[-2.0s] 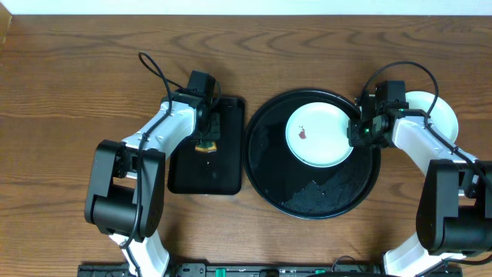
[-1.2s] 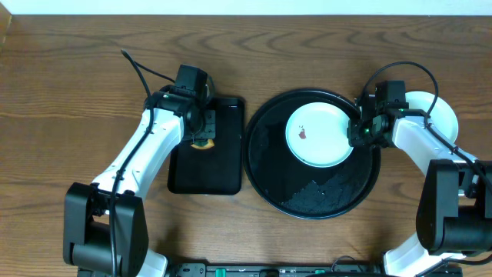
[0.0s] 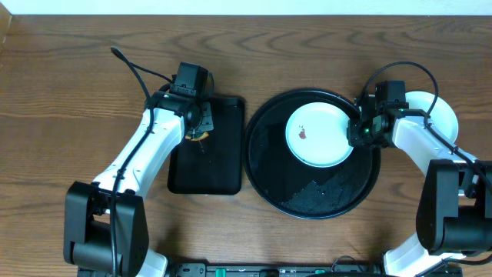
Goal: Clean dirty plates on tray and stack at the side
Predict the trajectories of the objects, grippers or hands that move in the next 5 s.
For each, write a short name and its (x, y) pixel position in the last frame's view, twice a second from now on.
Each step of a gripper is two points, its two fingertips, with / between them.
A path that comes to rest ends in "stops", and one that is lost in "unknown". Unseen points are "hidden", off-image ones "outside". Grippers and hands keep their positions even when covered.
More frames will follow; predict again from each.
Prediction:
robot's left gripper: (193, 124)/(194, 124) (196, 127)/(197, 127) (203, 122)/(205, 122) (204, 124)/(205, 124) (236, 115)/(237, 115) (301, 129)/(303, 130) (306, 127)/(307, 128) (298, 117)/(299, 119) stops

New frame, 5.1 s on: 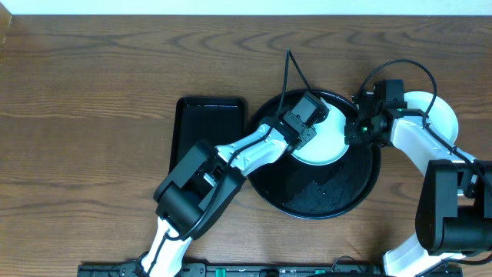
yellow and green sponge: hidden hidden (314, 132) (308, 121) (262, 88) (202, 127) (202, 134) (202, 140) stops
pale green plate: (317, 133) (317, 133) (317, 133) (315, 133) (314, 133) (314, 133) (314, 133) (314, 133) (313, 133) (309, 130) (304, 126)
robot's left gripper: (297, 121)/(298, 122) (300, 125)/(301, 126) (310, 137)/(311, 138) (311, 111)/(313, 112) (245, 94)/(246, 94) (201, 125)/(203, 125) (190, 132)/(215, 128) stops
robot's right gripper: (349, 134)/(349, 134) (348, 134)/(348, 134) (348, 133)/(348, 133) (348, 133)/(348, 133) (347, 133)/(347, 133) (347, 133)/(348, 133) (345, 133)/(350, 133) (345, 132)/(350, 132) (345, 133)/(345, 133) (351, 120)/(351, 120) (337, 110)/(337, 110)

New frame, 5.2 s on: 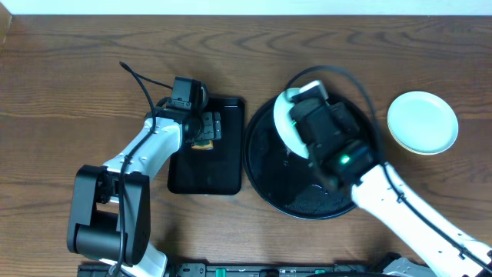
pale green plate: (302, 124) (304, 114) (303, 110) (301, 94) (307, 95) (312, 108) (311, 115) (304, 126) (302, 131) (305, 130) (309, 128)
robot's right gripper: (331, 108)/(331, 108) (323, 109)/(323, 109) (324, 109)/(324, 109) (337, 88)/(337, 88) (338, 80)/(338, 80) (356, 102)/(356, 102) (343, 129)/(343, 129) (326, 139)/(335, 148) (326, 120)/(351, 123) (330, 123)/(341, 121) (333, 125)/(333, 125)

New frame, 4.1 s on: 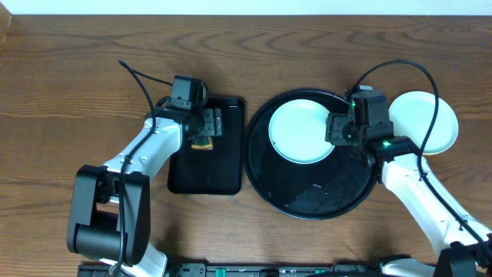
pale green plate: (302, 132) (306, 130) (310, 127) (315, 121) (319, 120) (321, 123) (319, 123) (317, 123) (315, 122) (312, 128) (301, 135)
robot's left gripper: (190, 127)/(218, 123) (189, 130)/(217, 126) (190, 130)/(217, 126) (190, 130)/(217, 126) (191, 129)/(217, 124) (195, 134)/(209, 132) (193, 141)/(212, 137) (192, 134)/(212, 130) (201, 134)/(202, 134) (205, 129)/(206, 128) (209, 129)/(210, 129)
robot's right gripper: (329, 121)/(352, 122) (330, 123)/(340, 121) (334, 125)/(334, 125) (352, 109)/(352, 109) (355, 123)/(355, 123) (352, 123)/(352, 123) (352, 123)/(352, 123) (349, 122)/(349, 122) (348, 122)/(348, 122) (347, 127)/(347, 127) (335, 136)/(335, 136)

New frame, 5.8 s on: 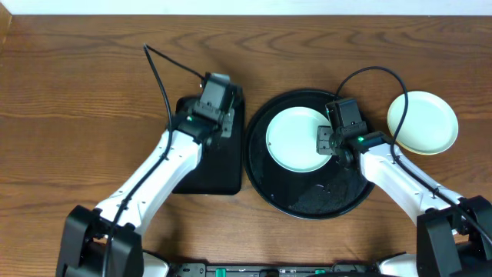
yellow and green sponge: hidden hidden (248, 115) (275, 130) (291, 140) (293, 142) hidden hidden hidden hidden hidden
robot's left gripper: (209, 111)/(211, 111) (210, 109)/(212, 109) (250, 109)/(252, 109) (282, 126)/(284, 127) (293, 135)/(294, 135) (294, 139)/(295, 140) (286, 136)/(288, 137) (282, 135)/(283, 136) (276, 134)/(277, 135) (273, 123)/(274, 124) (285, 134)/(286, 135)
robot's right gripper: (322, 136)/(342, 138) (320, 133)/(345, 134) (324, 133)/(346, 135) (324, 138)/(338, 139) (331, 138)/(331, 138) (331, 137)/(331, 137) (329, 135)/(329, 135) stops

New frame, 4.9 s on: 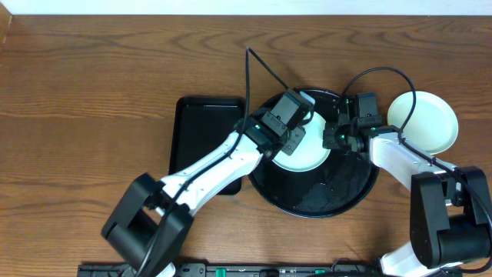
yellow and green sponge: hidden (288, 149) hidden hidden hidden hidden (195, 141) (200, 146) stops
pale green plate: (299, 139) (299, 139) (299, 139) (299, 139) (299, 139) (298, 139) (296, 139) (296, 139) (306, 137) (304, 121) (299, 100)
robot's left gripper: (286, 128)/(288, 129) (289, 145)/(291, 145) (288, 148)/(290, 149) (279, 144)/(280, 145) (277, 124)/(278, 125) (270, 111)/(272, 112) (196, 125)/(198, 125) (199, 137)/(203, 136) (188, 139)/(215, 134) stops
robot's right gripper: (328, 135)/(328, 135) (328, 134)/(328, 134) (328, 134)/(328, 134) (328, 134)/(328, 134) (328, 134)/(328, 134) (328, 134)/(328, 134) (328, 134)/(328, 134) (325, 134)/(328, 134) (336, 136)/(336, 136) (344, 113)/(344, 113) (324, 96)/(324, 96)

